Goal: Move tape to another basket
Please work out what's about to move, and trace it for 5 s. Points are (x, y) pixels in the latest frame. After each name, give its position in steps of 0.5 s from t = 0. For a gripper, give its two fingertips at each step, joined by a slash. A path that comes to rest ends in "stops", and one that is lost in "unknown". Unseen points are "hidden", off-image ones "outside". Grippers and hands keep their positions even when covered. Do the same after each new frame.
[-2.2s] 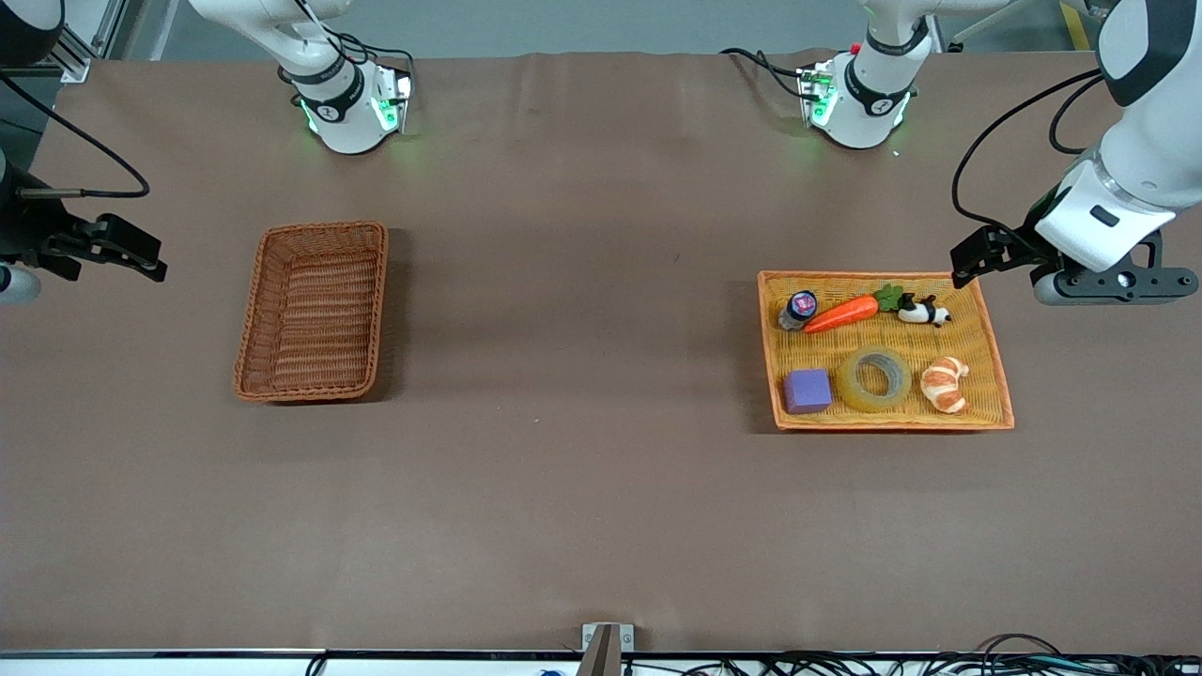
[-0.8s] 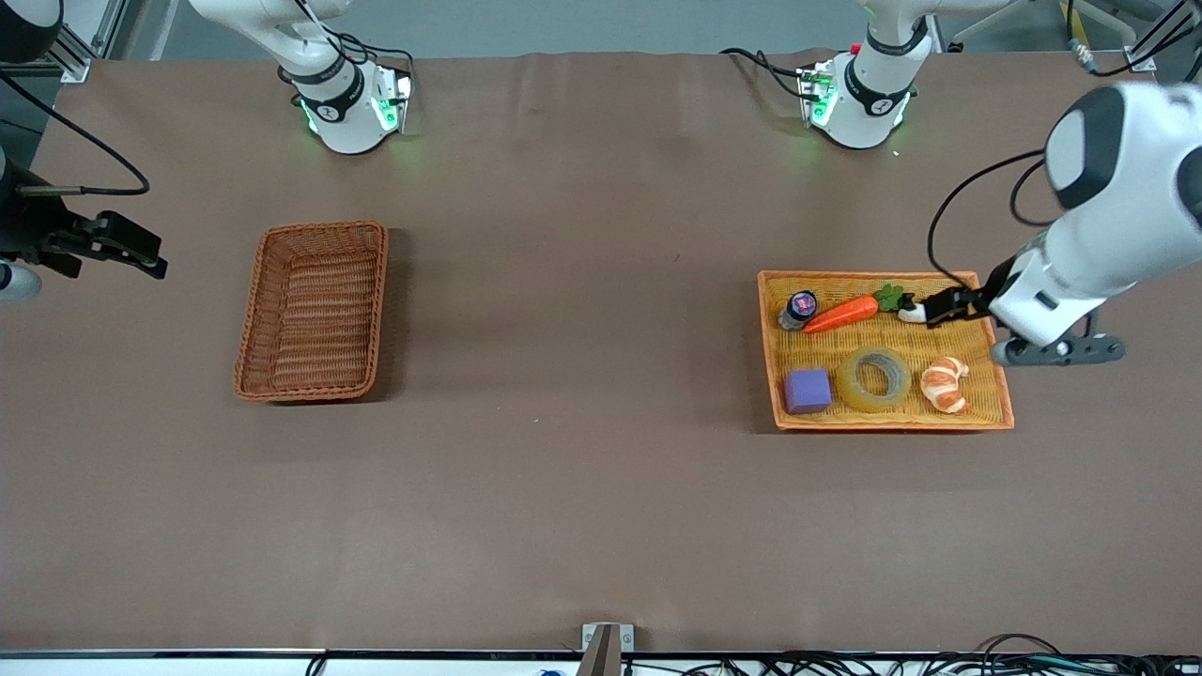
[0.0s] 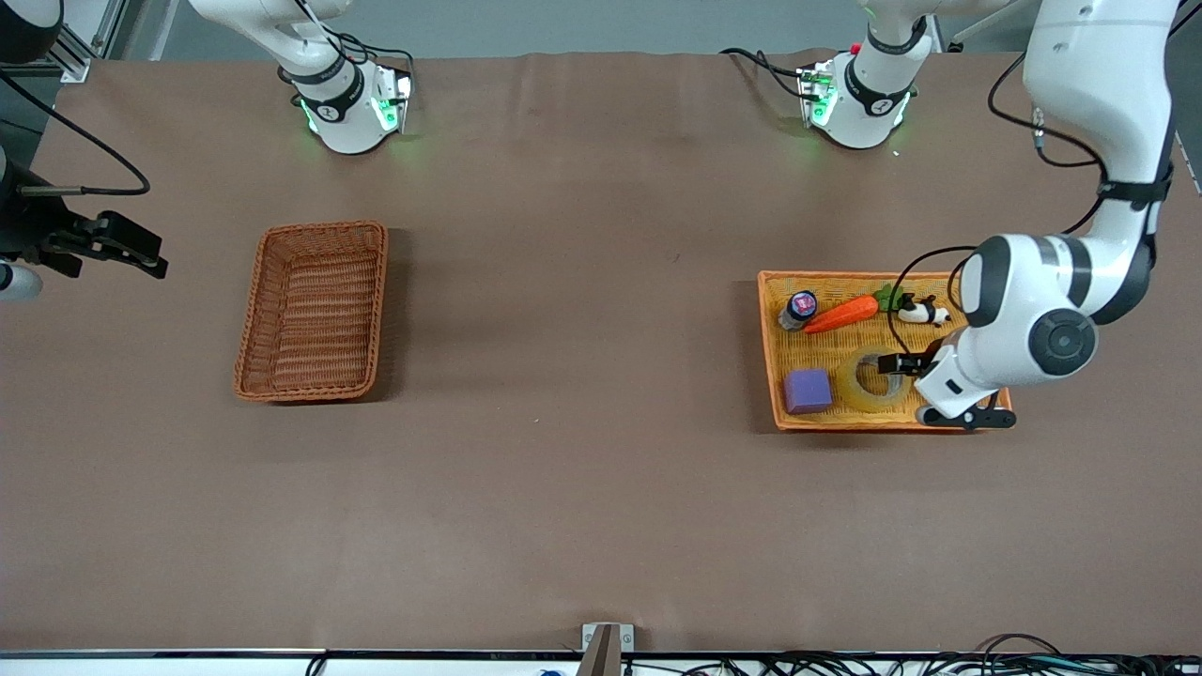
yellow tape roll: (873, 379) (873, 379) (865, 376) (857, 373) (773, 348) (621, 325) (554, 333) (524, 350) (533, 355) stops
robot's left gripper: (886, 368)/(938, 369) (870, 368)/(917, 368) (882, 375)/(907, 375) (893, 378)/(905, 378) (804, 352)/(817, 354) (642, 323)/(655, 325) (543, 326)/(554, 328) (528, 326)/(557, 331) (591, 313)/(650, 316) (733, 312)/(798, 319) (860, 309)/(928, 306)
robot's right gripper: (82, 270)/(161, 271) (82, 270)/(161, 271) (82, 269)/(161, 270) (83, 269)/(161, 270) (82, 269)/(160, 270) (82, 269)/(160, 270) (81, 269)/(159, 270) (81, 269)/(159, 270) (93, 269)/(172, 269) (151, 276)/(227, 272) (383, 326)/(443, 325)

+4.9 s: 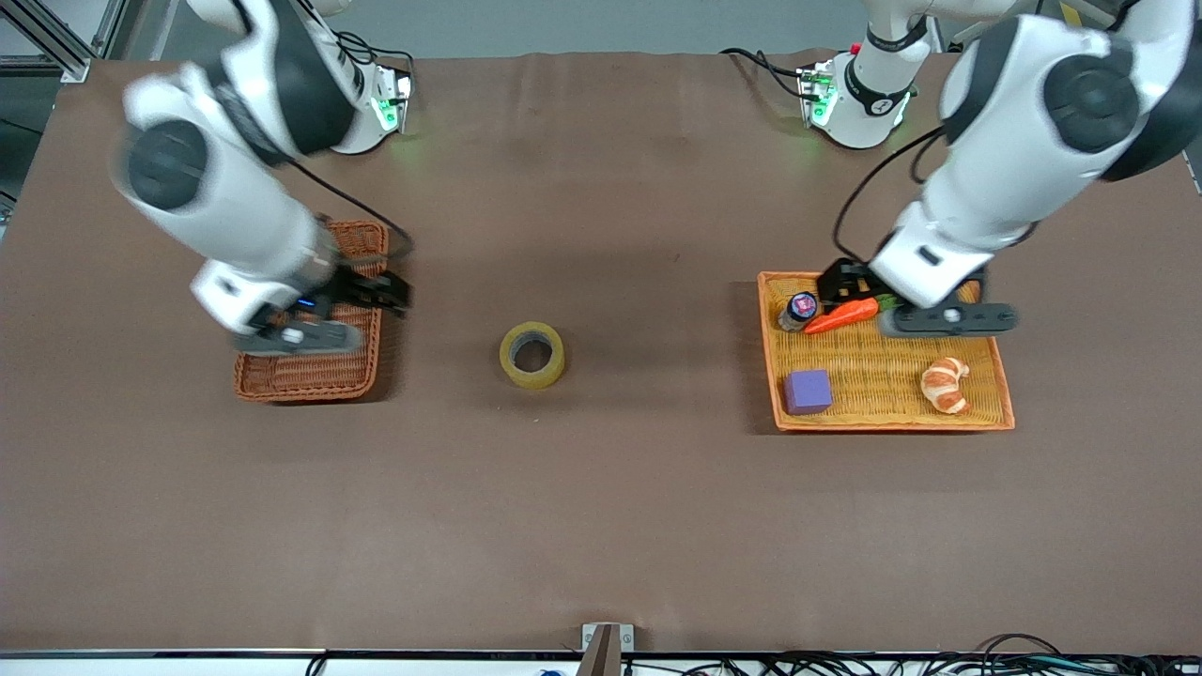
yellow tape roll: (533, 355) (533, 355) (533, 355) (533, 355) (534, 354) (497, 346) (427, 332) (384, 323) (349, 314) (315, 306) (322, 312)
robot's left gripper: (830, 308)/(898, 308) (917, 286)/(986, 282) (943, 268)/(1011, 267) (947, 281)/(1017, 281) (945, 288)/(1014, 287) (954, 295)/(1026, 295) (956, 296)/(1030, 296) stops
robot's right gripper: (337, 315)/(401, 312) (440, 340)/(495, 343) (483, 348)/(532, 346) (492, 345)/(540, 342) (502, 348)/(531, 348) (491, 350)/(502, 351) (402, 335)/(415, 337) (294, 321)/(308, 321) (276, 311)/(288, 310) (281, 309)/(292, 308) (275, 322)/(306, 319)

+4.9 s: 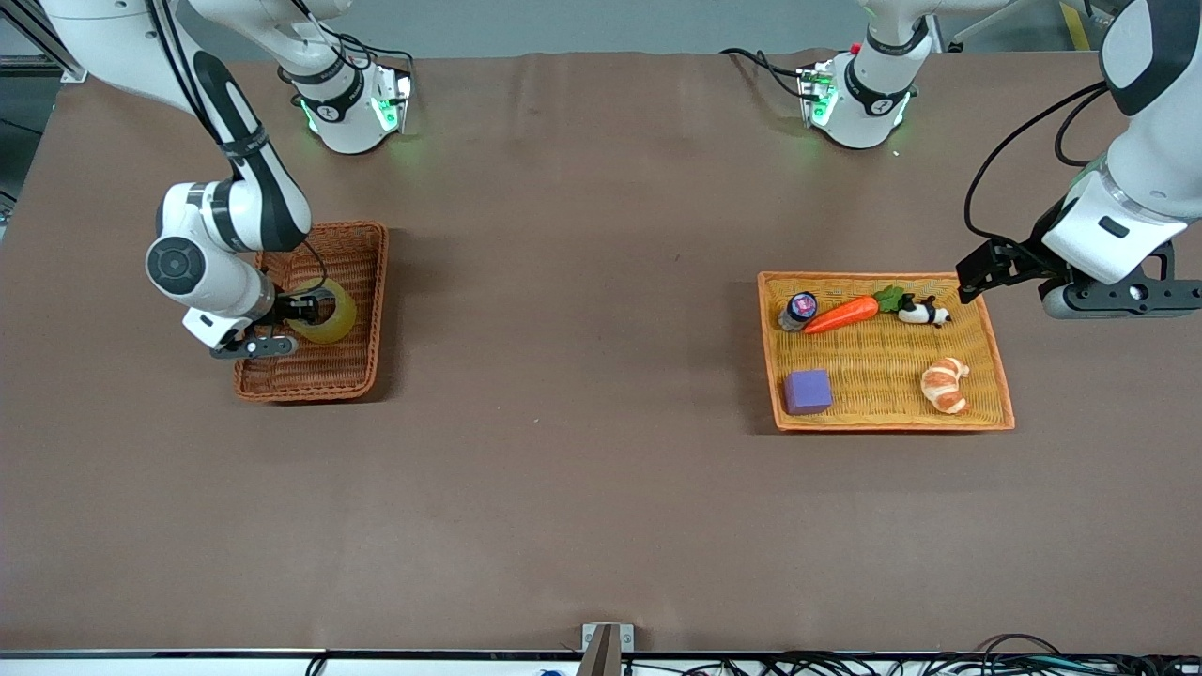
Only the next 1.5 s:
robot's right gripper: (281, 318)/(307, 316) (191, 360)/(252, 357) (90, 320)/(165, 319) (31, 285)/(114, 286)

